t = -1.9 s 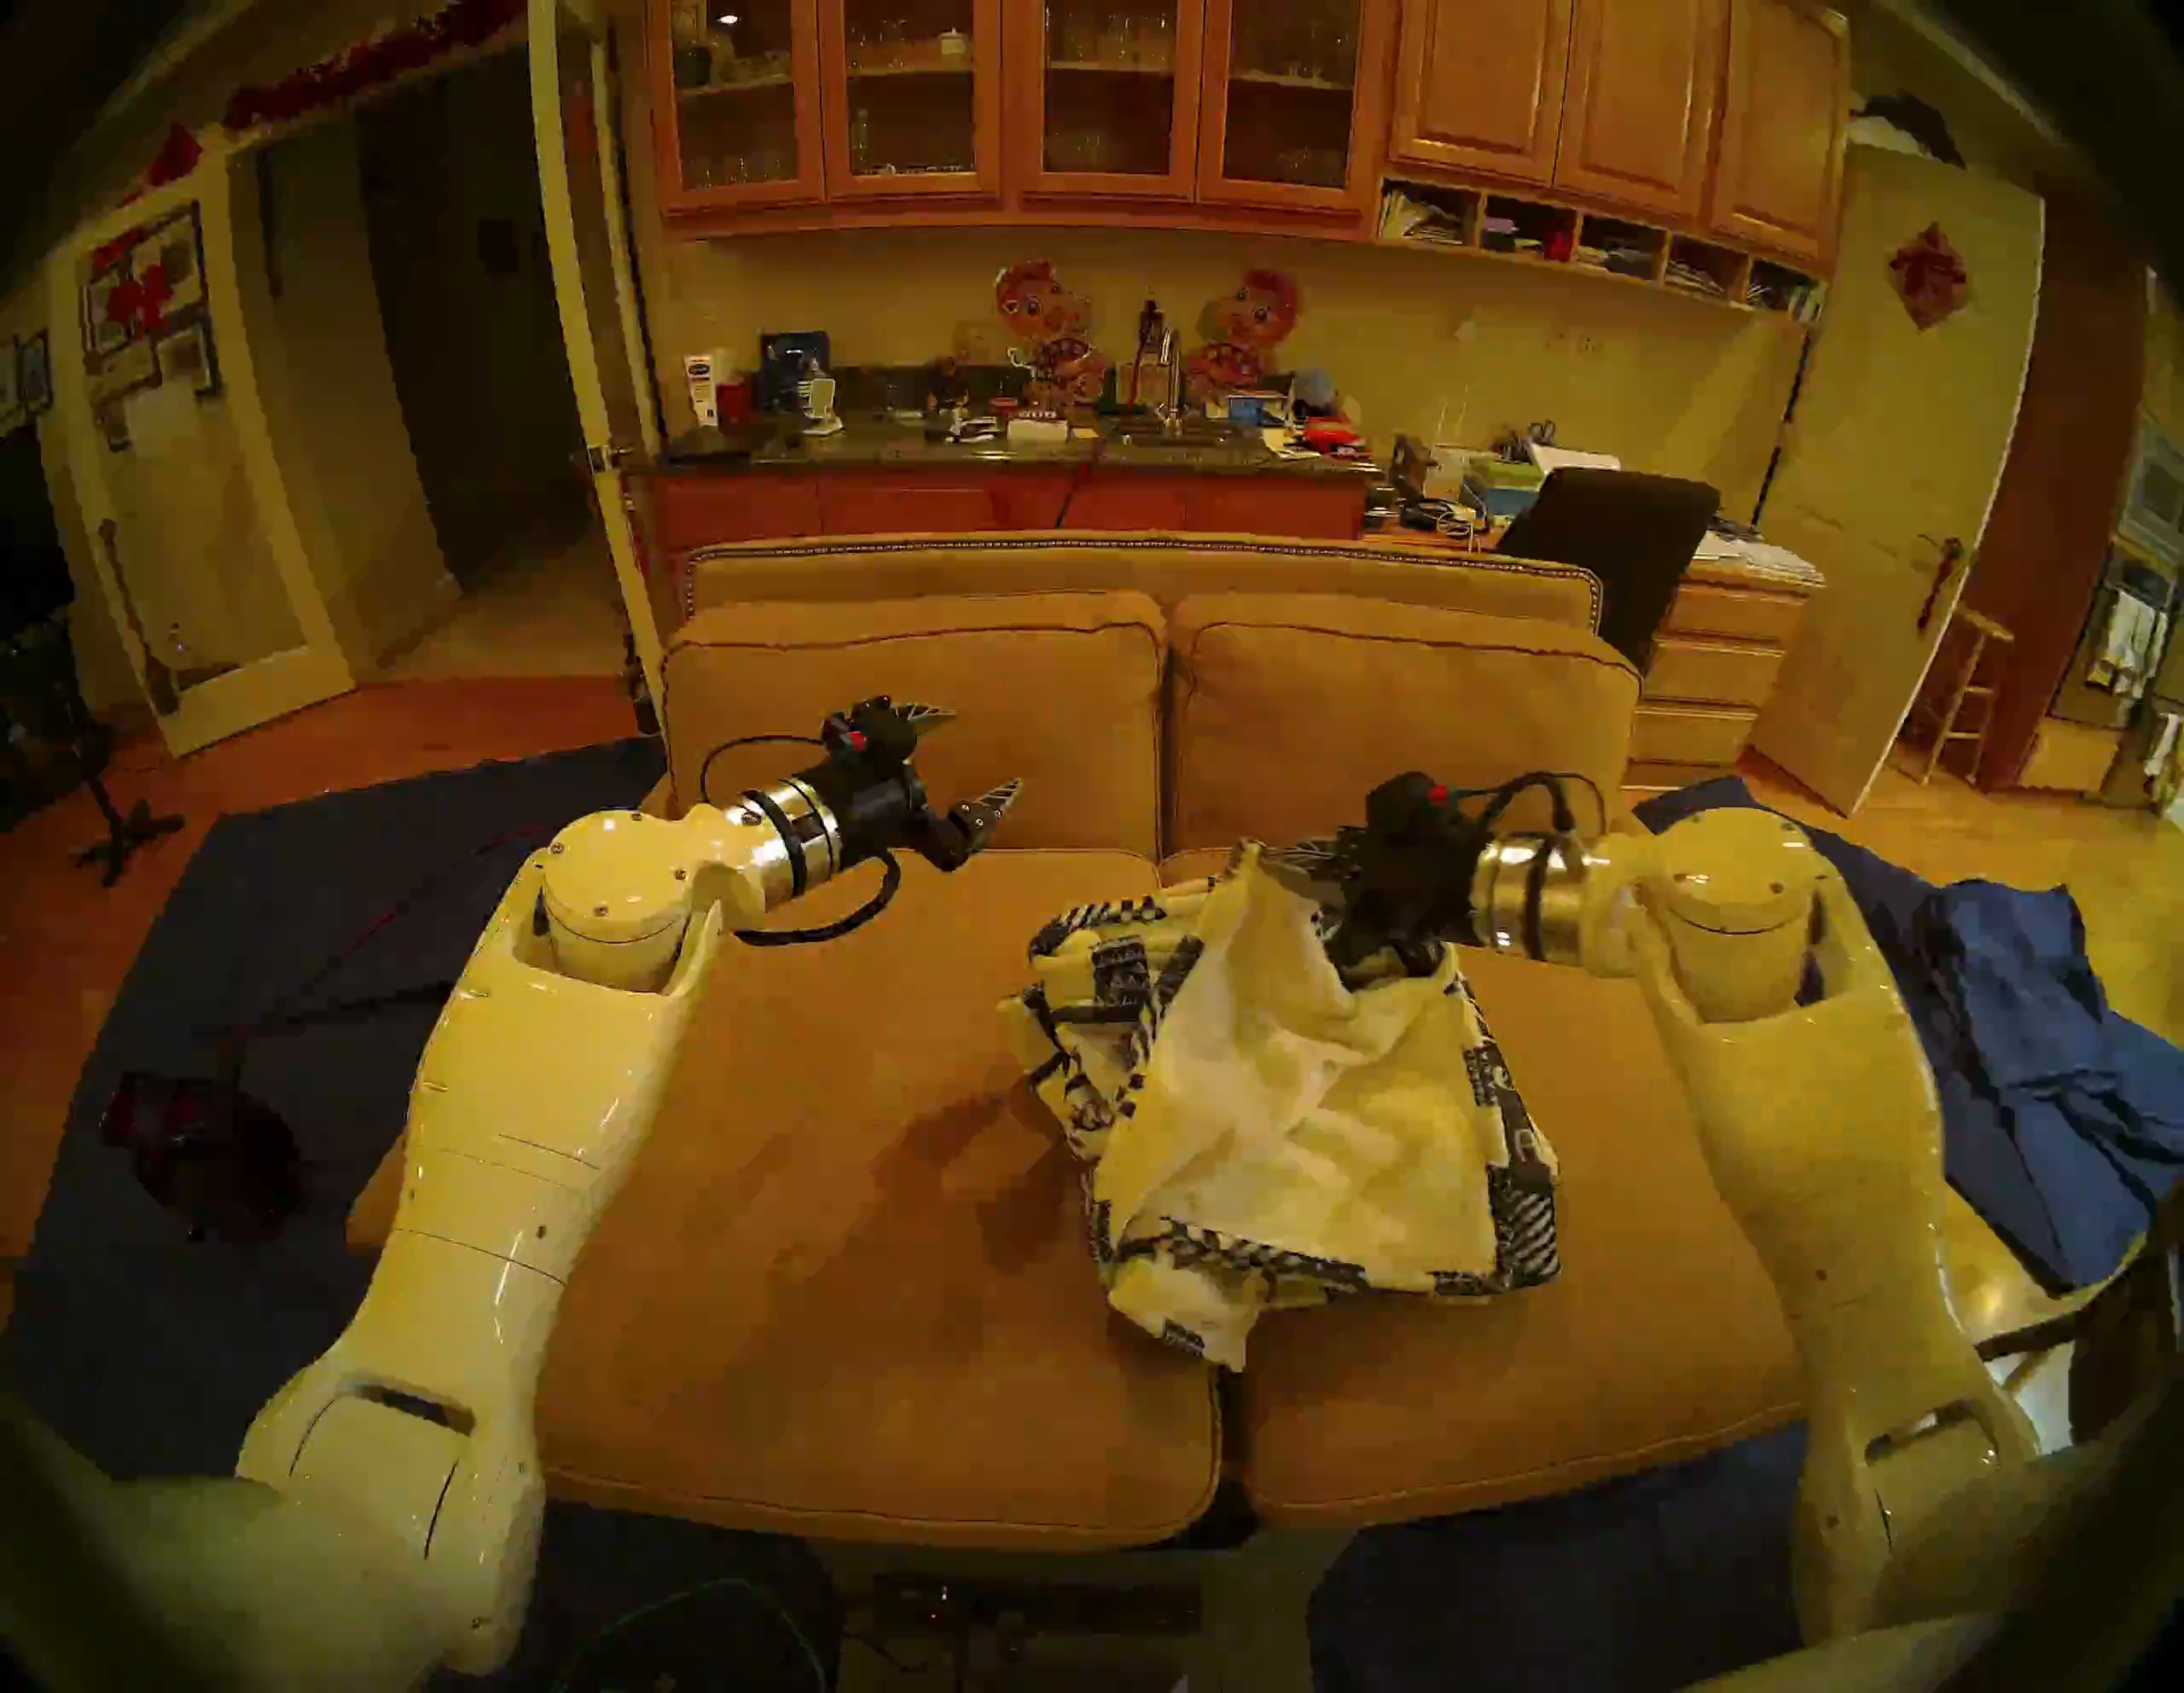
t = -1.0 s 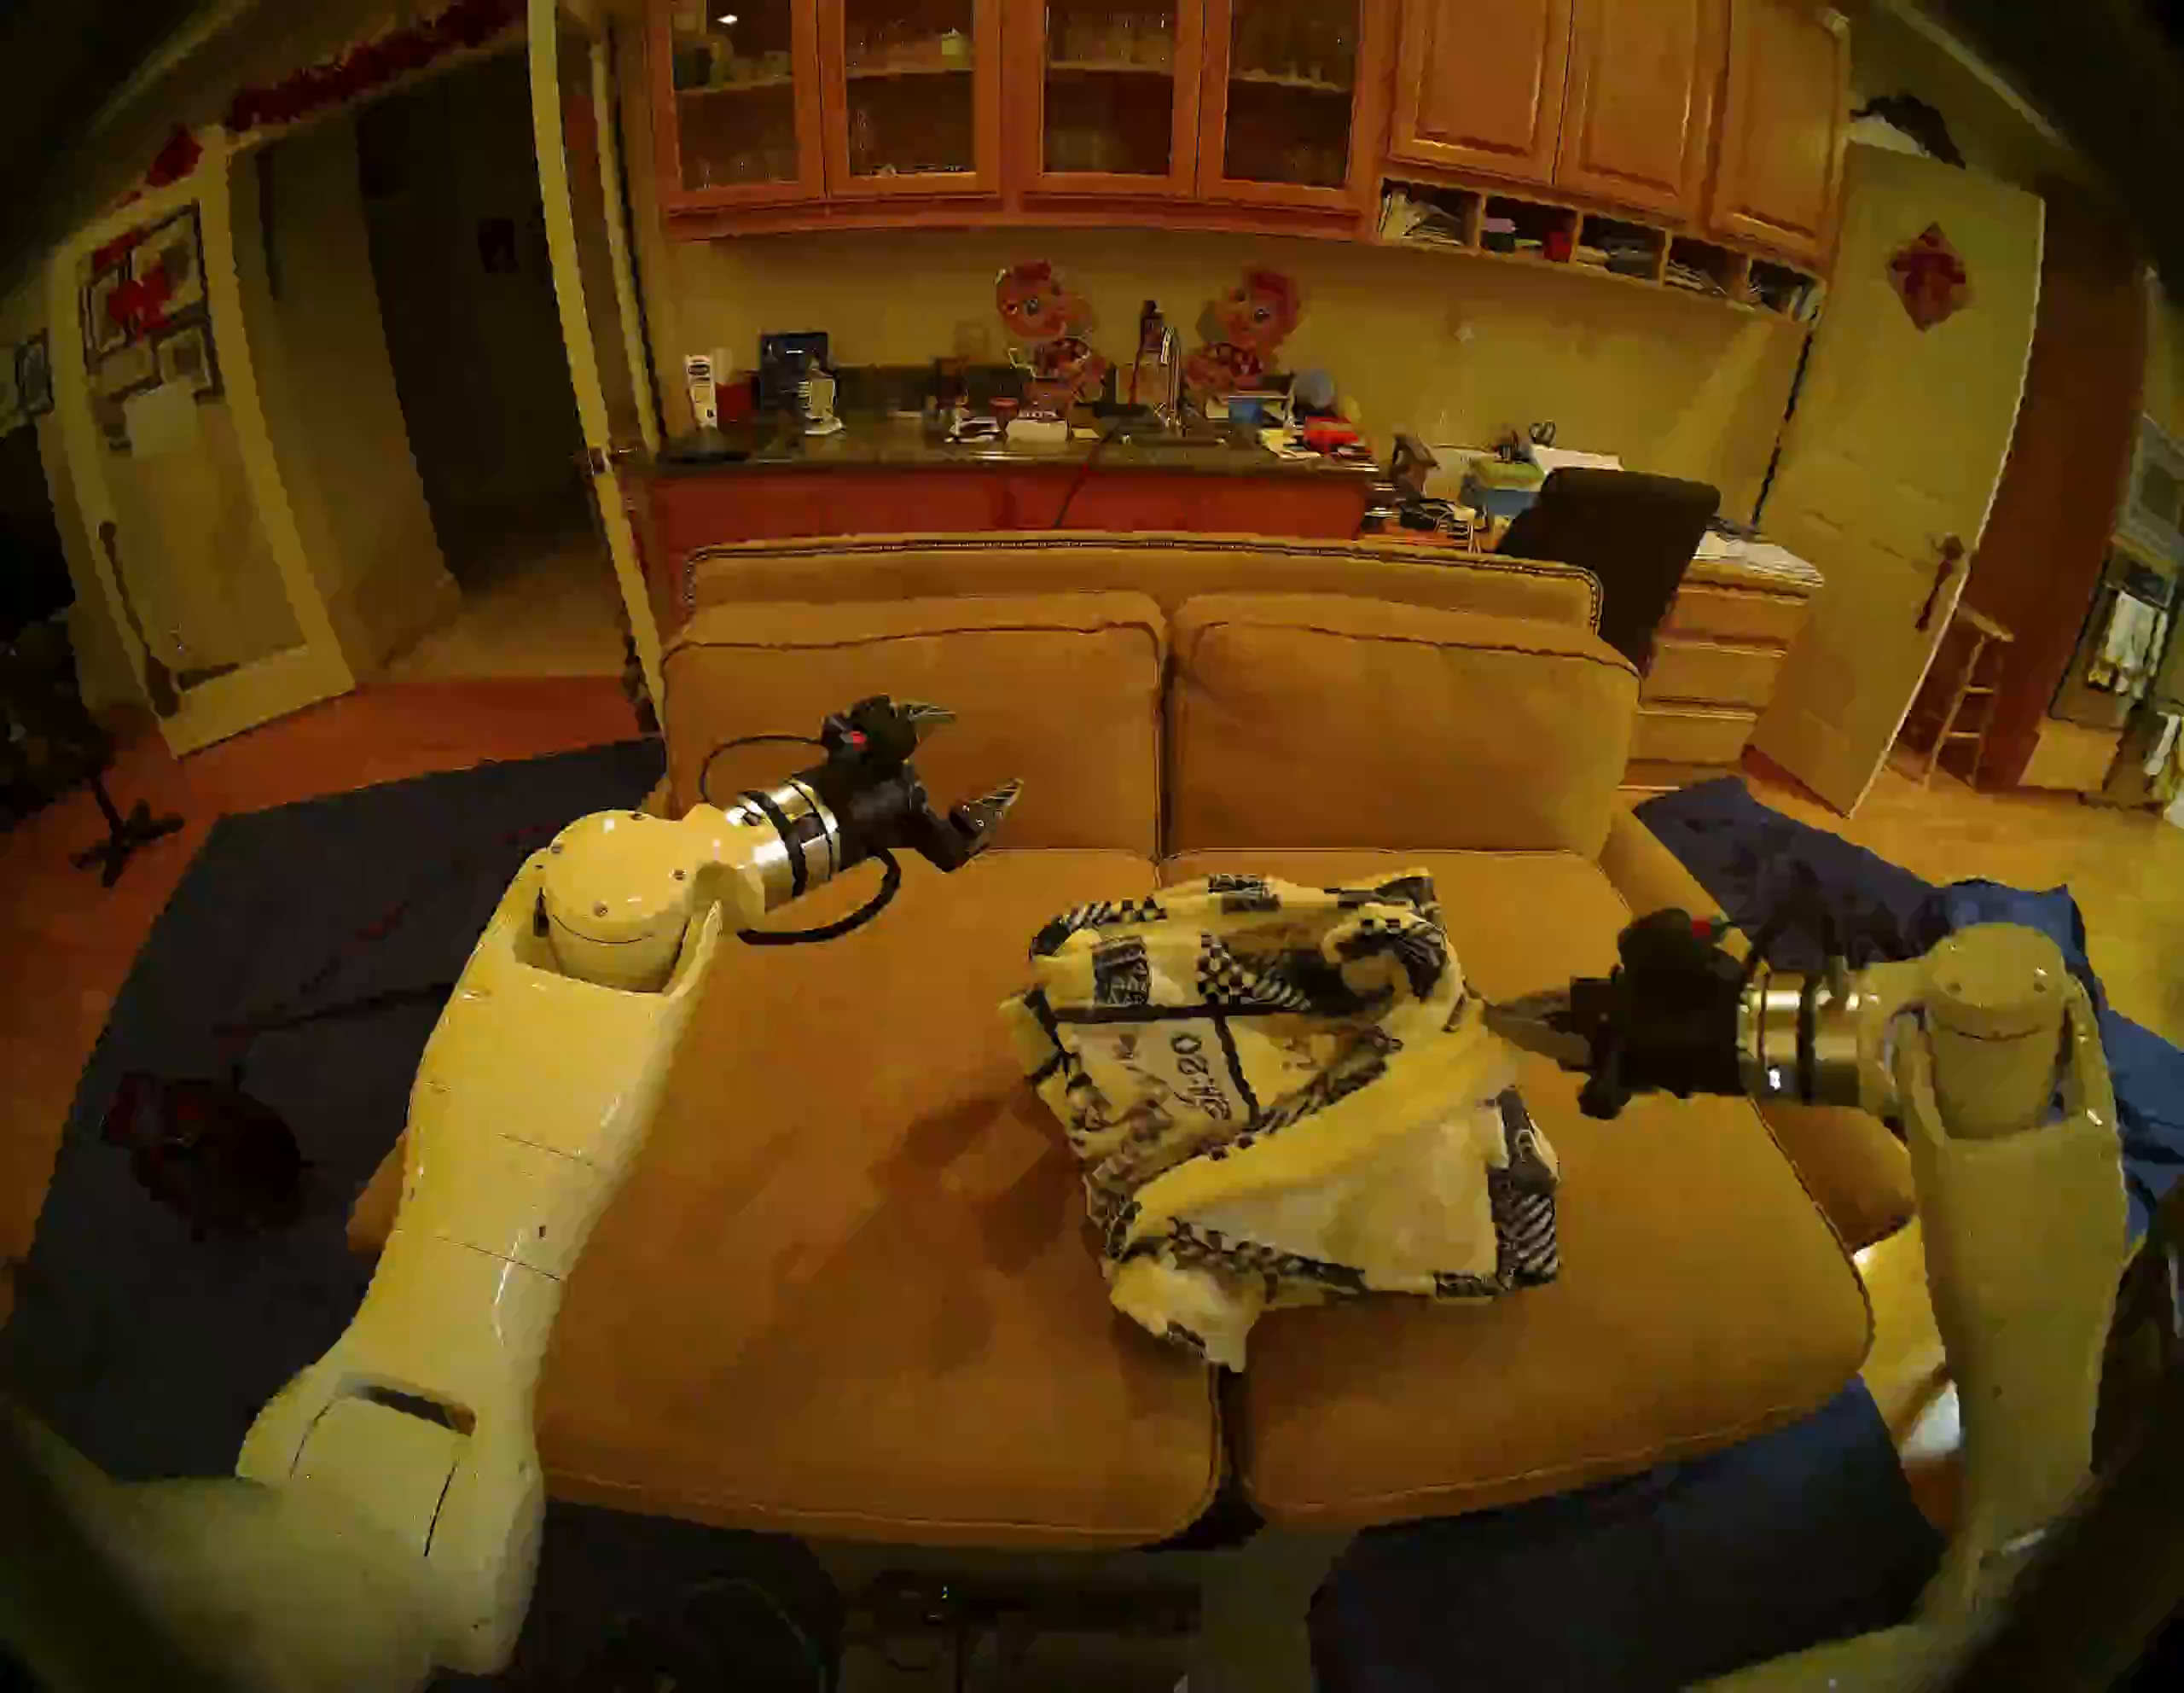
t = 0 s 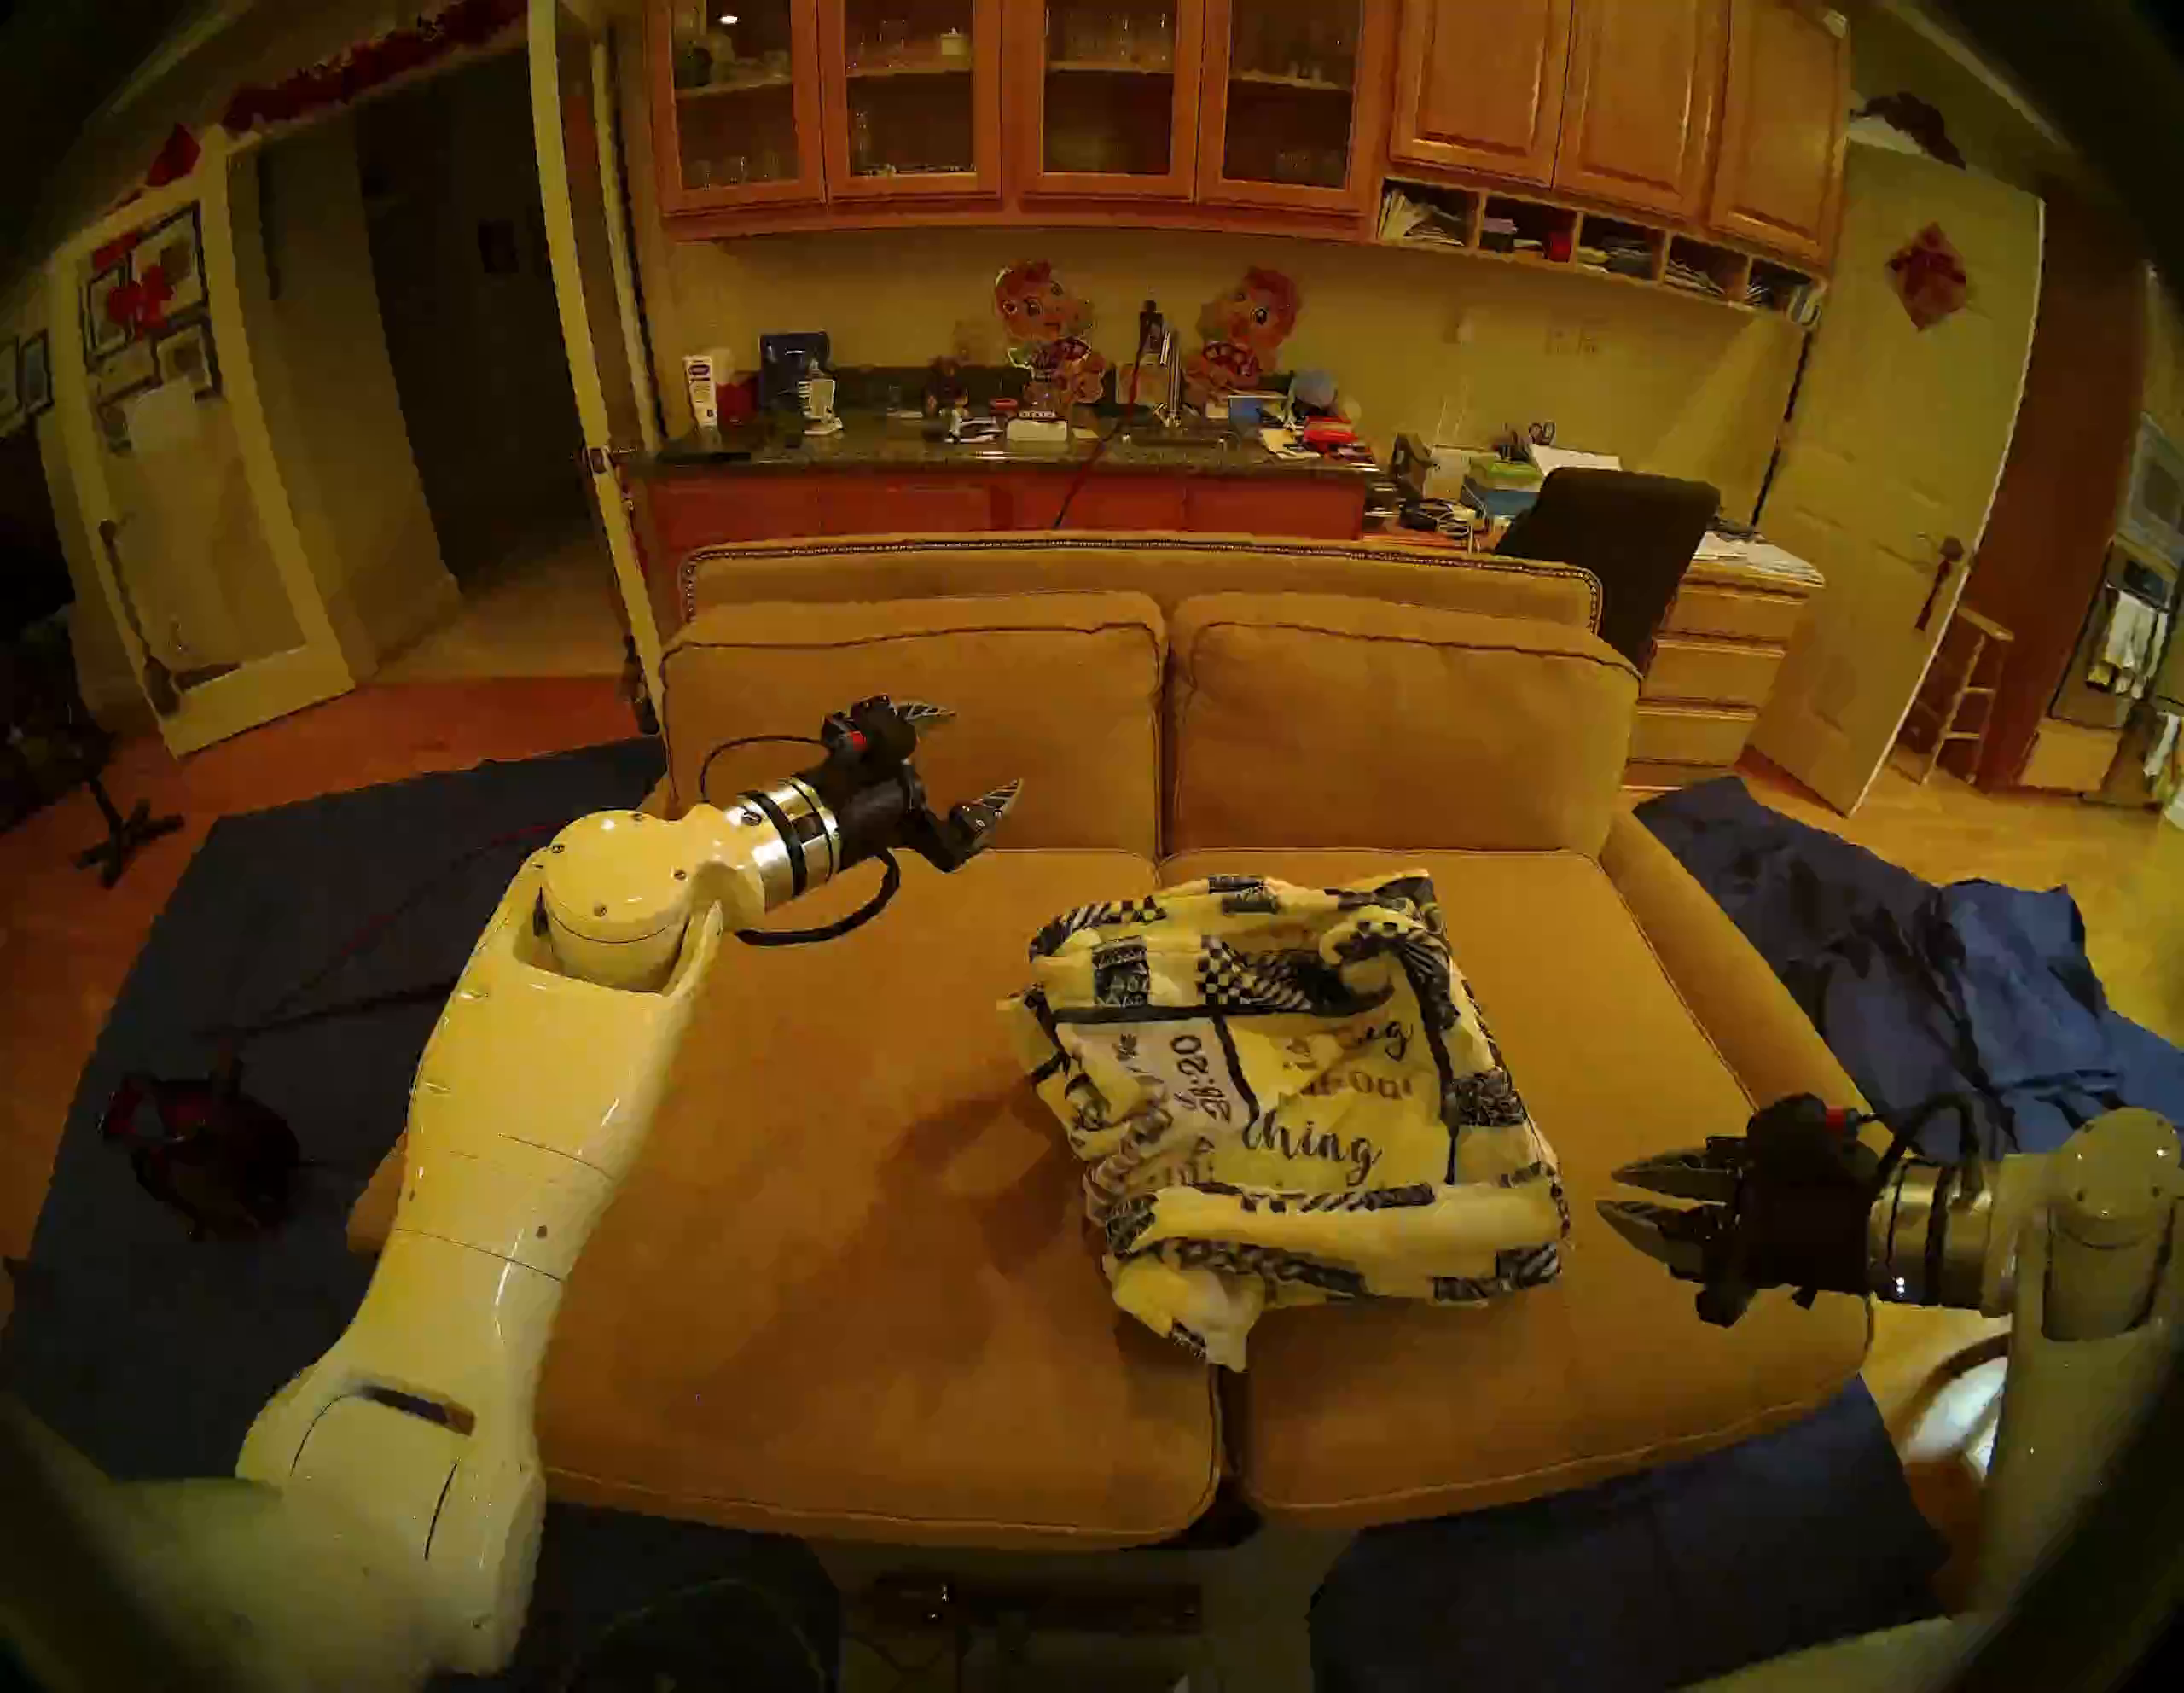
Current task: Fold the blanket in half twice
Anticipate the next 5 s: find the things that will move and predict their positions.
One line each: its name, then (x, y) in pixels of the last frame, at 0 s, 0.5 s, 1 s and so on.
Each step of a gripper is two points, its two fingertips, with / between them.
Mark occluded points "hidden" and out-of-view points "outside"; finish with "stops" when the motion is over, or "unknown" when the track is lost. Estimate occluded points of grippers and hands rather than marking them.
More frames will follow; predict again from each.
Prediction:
robot's right gripper: (1685, 1184)/(1666, 1217) (1599, 1062)/(1570, 1114) (1426, 975)/(1396, 1033) (1267, 946)/(1234, 1002) (1220, 920)/(1176, 1005) (1148, 908)/(1109, 1000) (1142, 931)/(1108, 1021) (1121, 941)/(1097, 1008) (1119, 918)/(1092, 991) (1136, 917)/(1109, 994) (1124, 947)/(1100, 1017)

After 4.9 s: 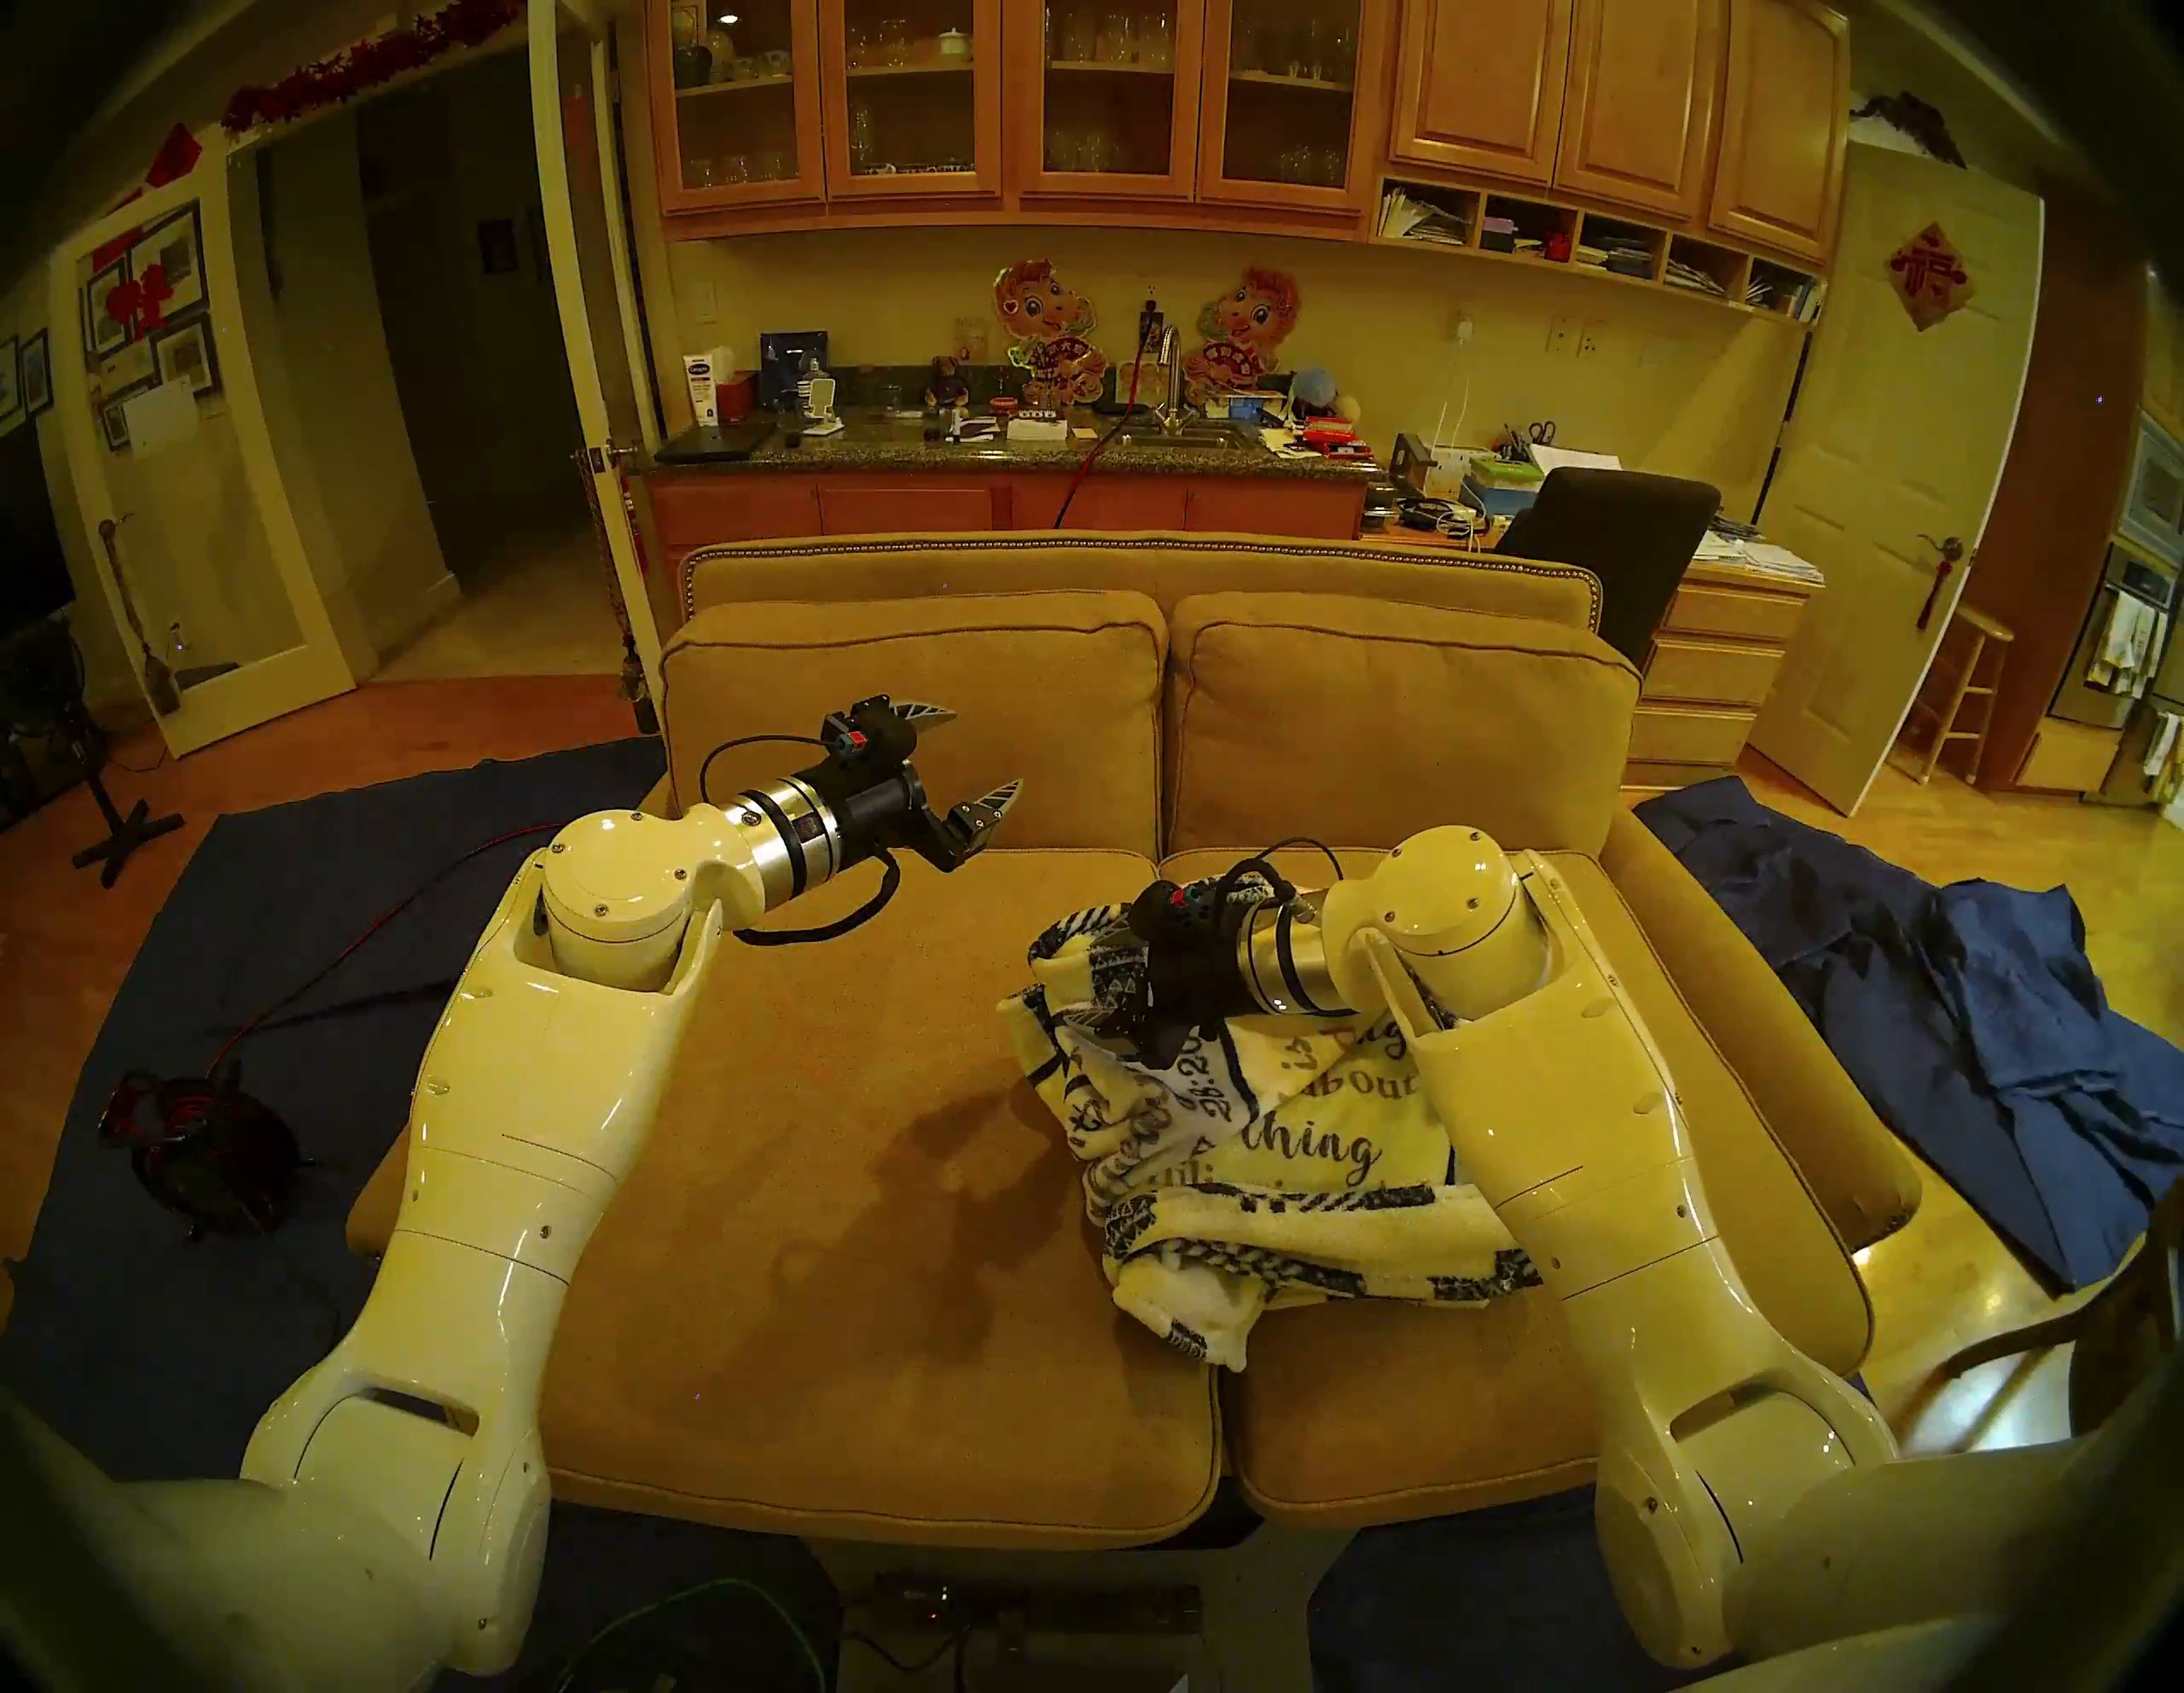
robot's right gripper: (1127, 949)/(1103, 1018) (1147, 925)/(1146, 927) (1297, 933)/(1296, 935) (1435, 986)/(1434, 988) (1582, 1075)/(1580, 1077) (1506, 1261)/(1505, 1262) (1570, 1277)/(1551, 1305) (1545, 1104)/(1484, 1185) (1435, 1066)/(1400, 1105) (1417, 1007)/(1375, 1045) (1486, 975)/(1431, 1015)

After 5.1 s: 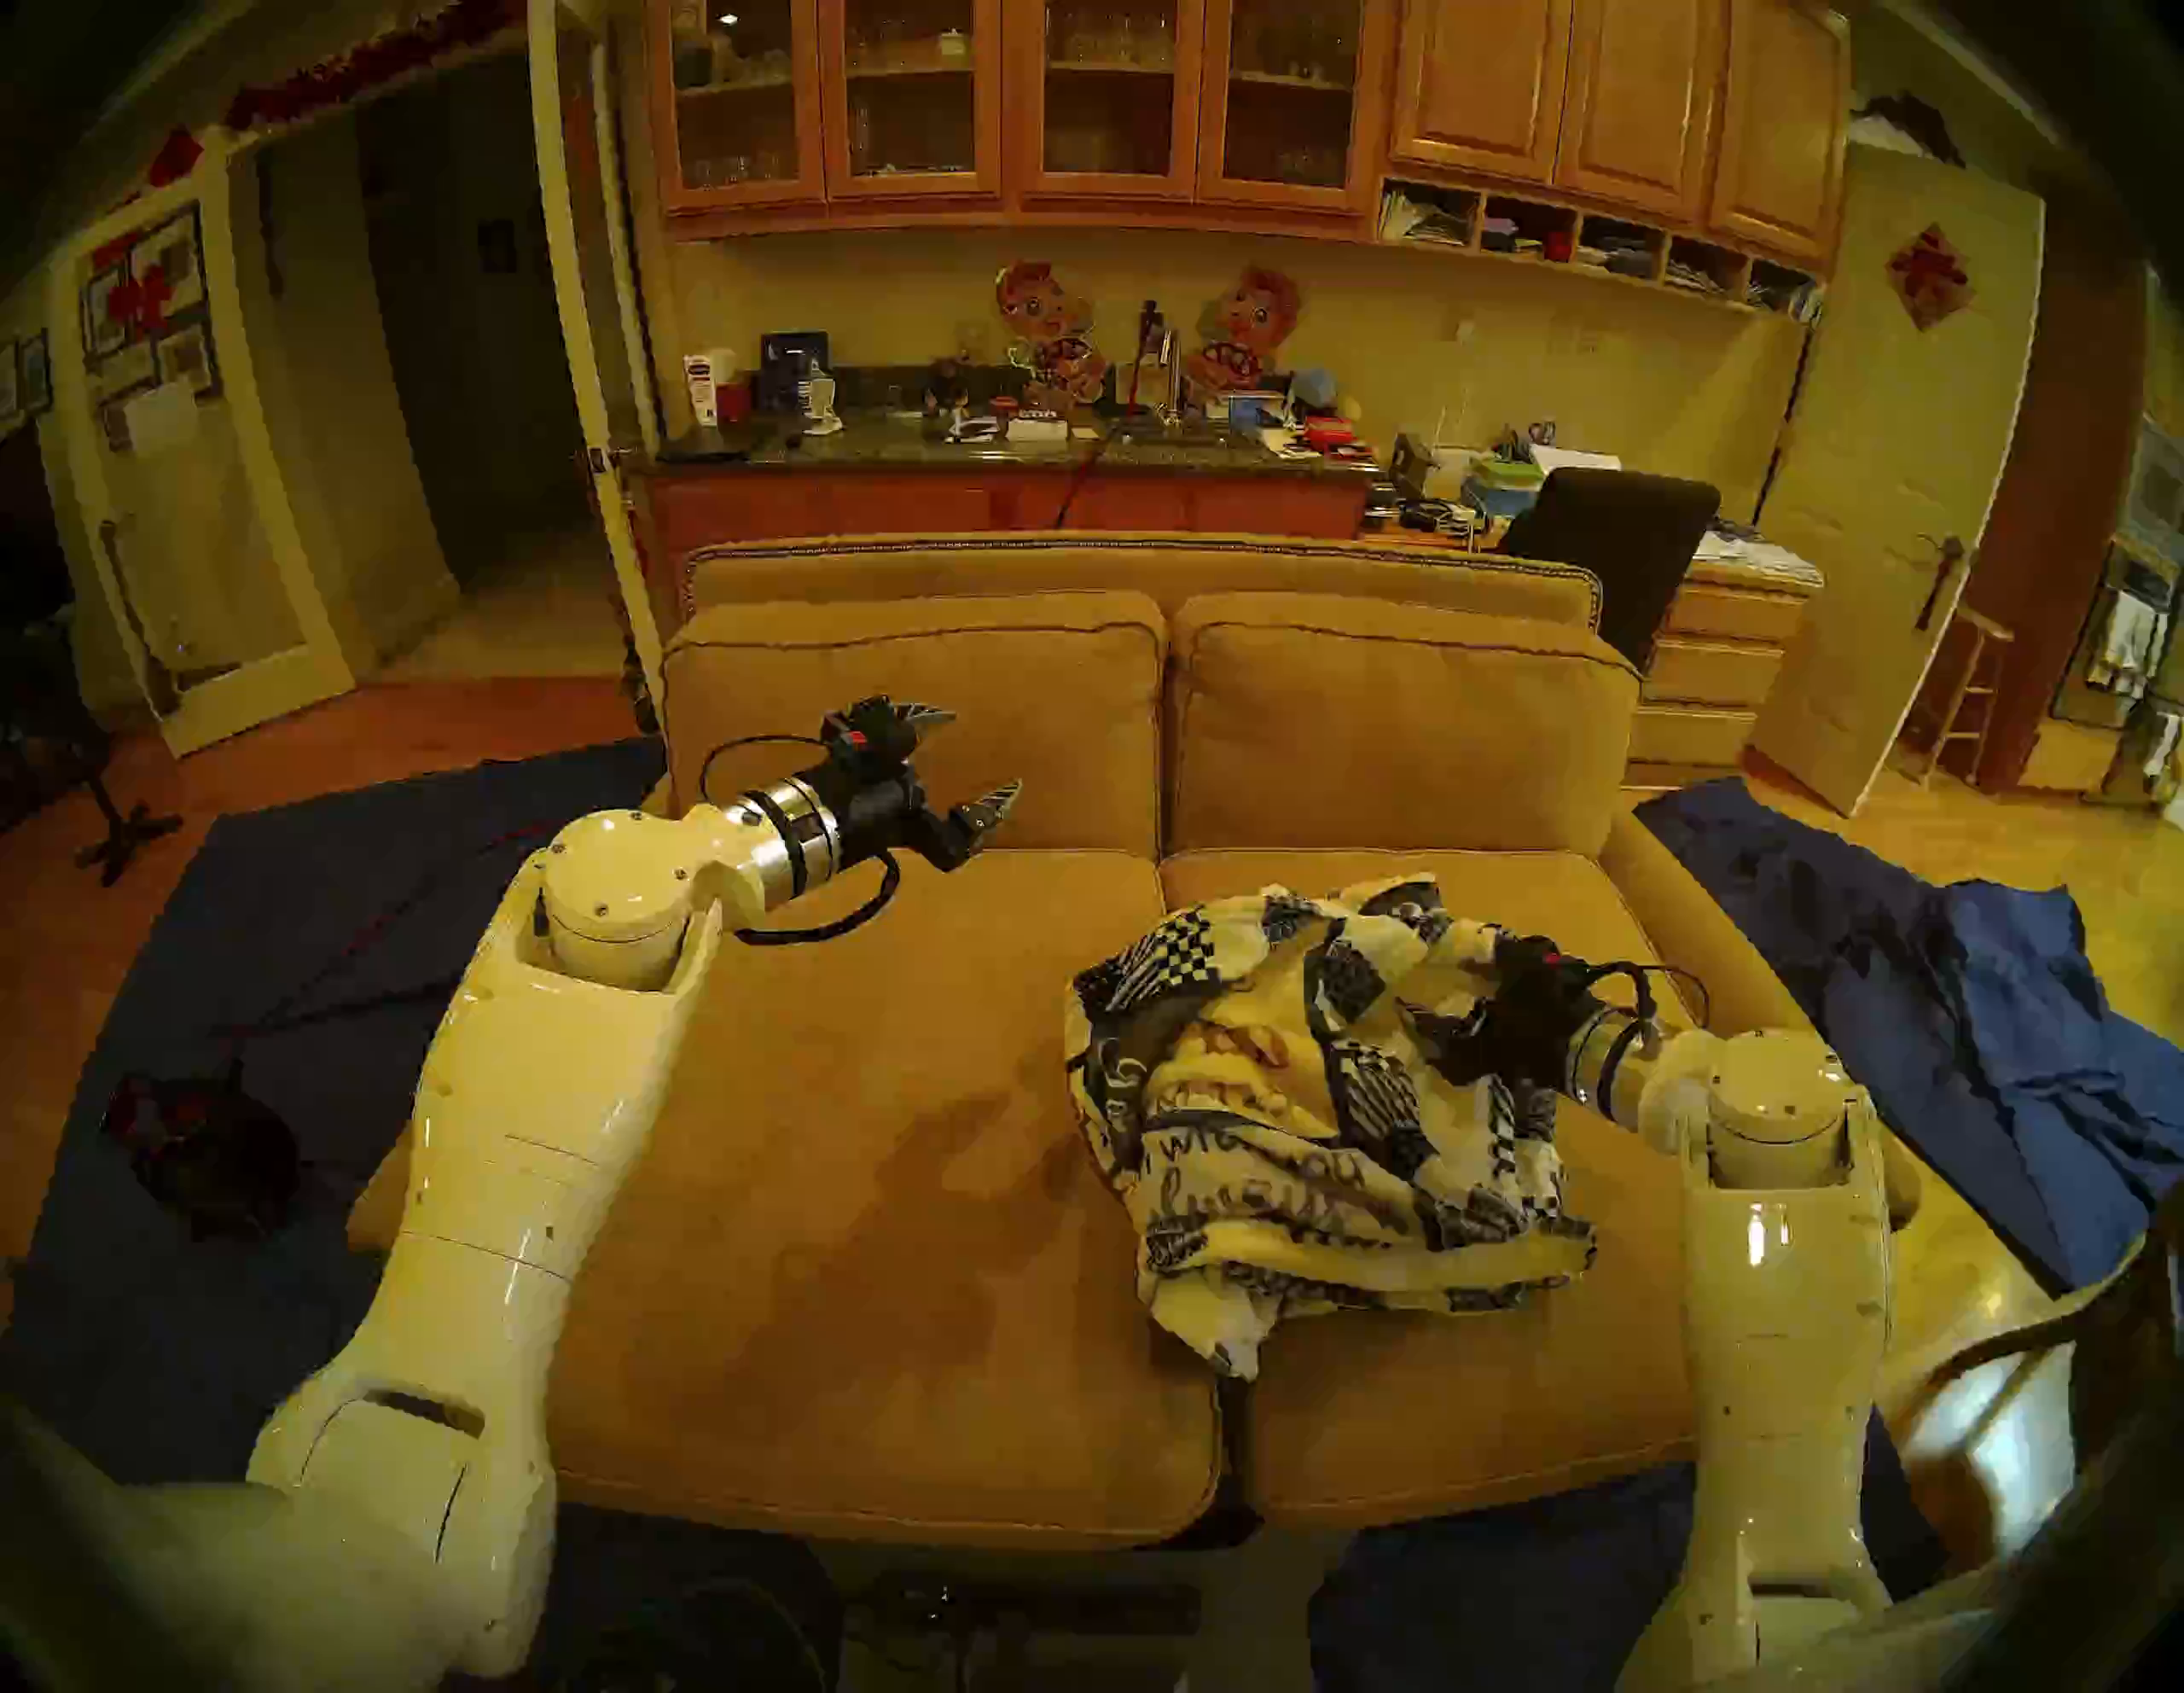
robot's right gripper: (1493, 973)/(1439, 1014) (1519, 938)/(1460, 976) (1471, 959)/(1424, 986) (1468, 1012)/(1409, 1025) (1454, 993)/(1400, 987) (1414, 977)/(1363, 969) (1404, 1000)/(1354, 996) (1444, 977)/(1395, 977) (1415, 990)/(1367, 992) (1395, 1001)/(1349, 1005) (1420, 991)/(1374, 996)

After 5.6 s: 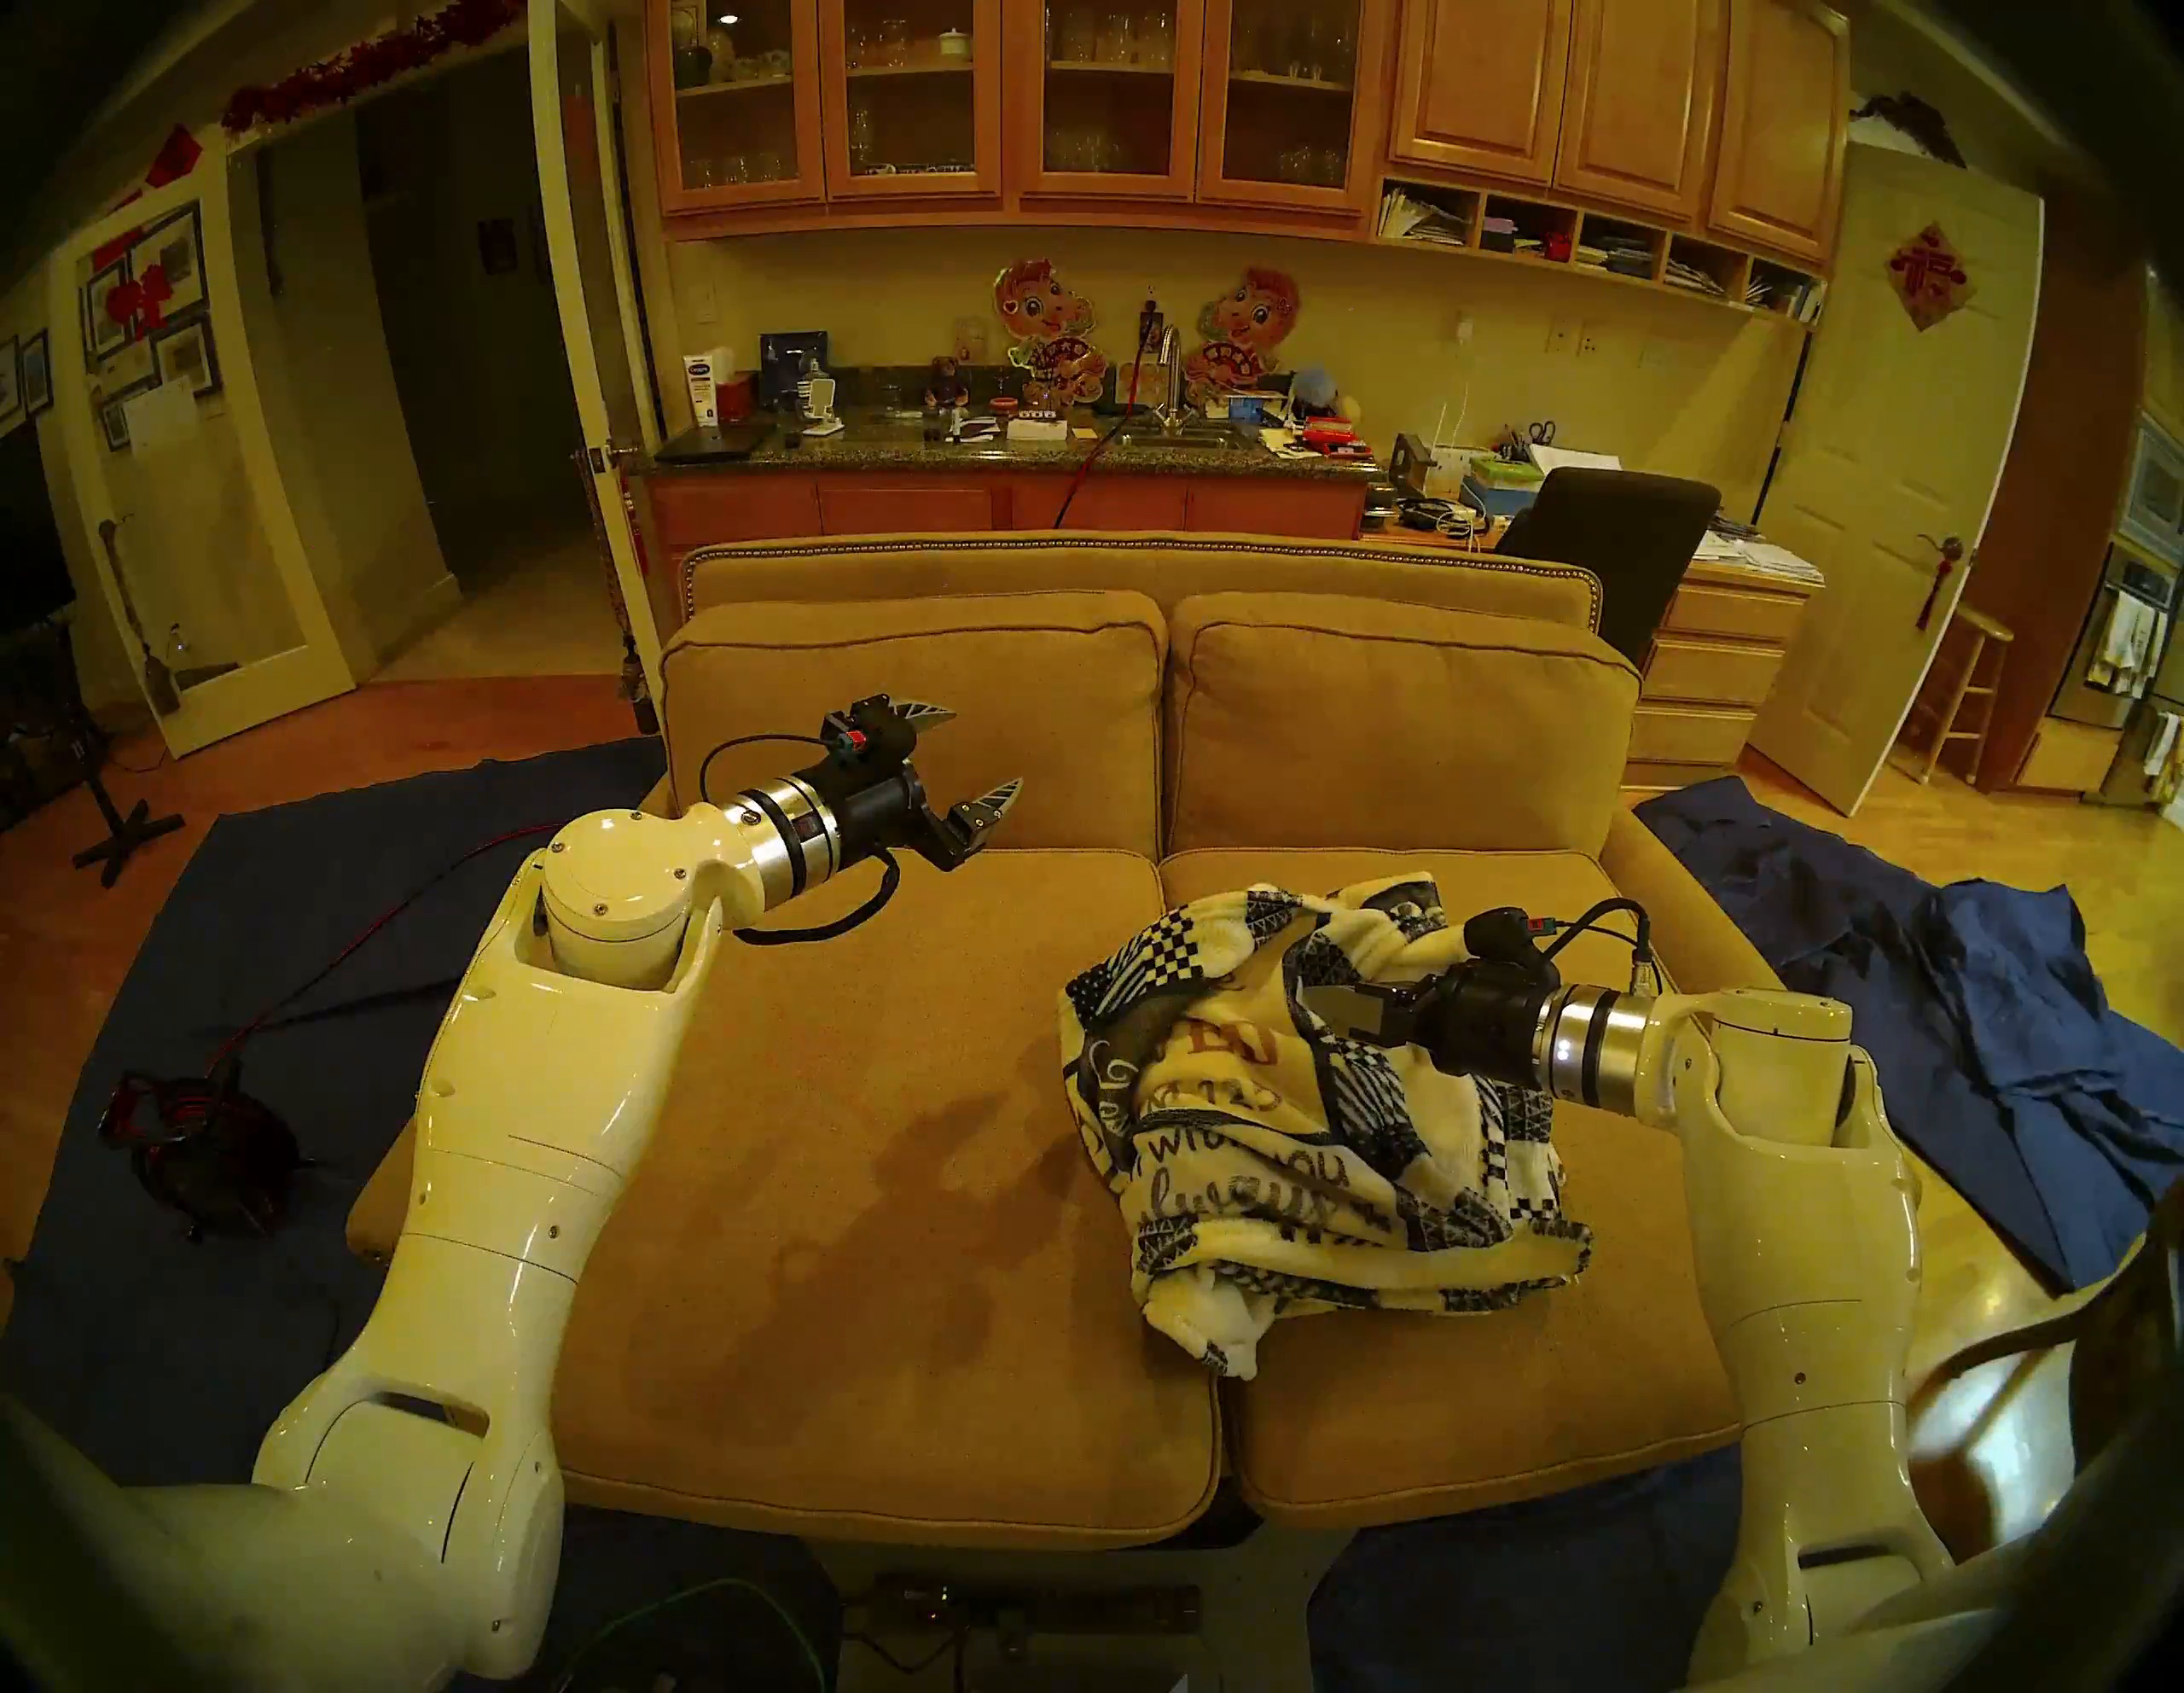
robot's left gripper: (918, 725)/(983, 792) (918, 725)/(983, 792) (918, 725)/(983, 792) (918, 725)/(983, 792) (918, 725)/(983, 792) (918, 725)/(983, 792) (917, 729)/(983, 793) (950, 819)/(1009, 873) (983, 864)/(1035, 904) (1017, 885)/(1063, 926) (1036, 901)/(1075, 948)
robot's right gripper: (1396, 998)/(1351, 1003) (1386, 993)/(1367, 996) (1445, 963)/(1443, 963) (1524, 966)/(1523, 966) (1472, 1040)/(1471, 1040) (1587, 967)/(1530, 980) (1599, 940)/(1546, 961) (1550, 913)/(1497, 936) (1547, 894)/(1493, 915) (1552, 887)/(1499, 908) (1563, 881)/(1510, 902)

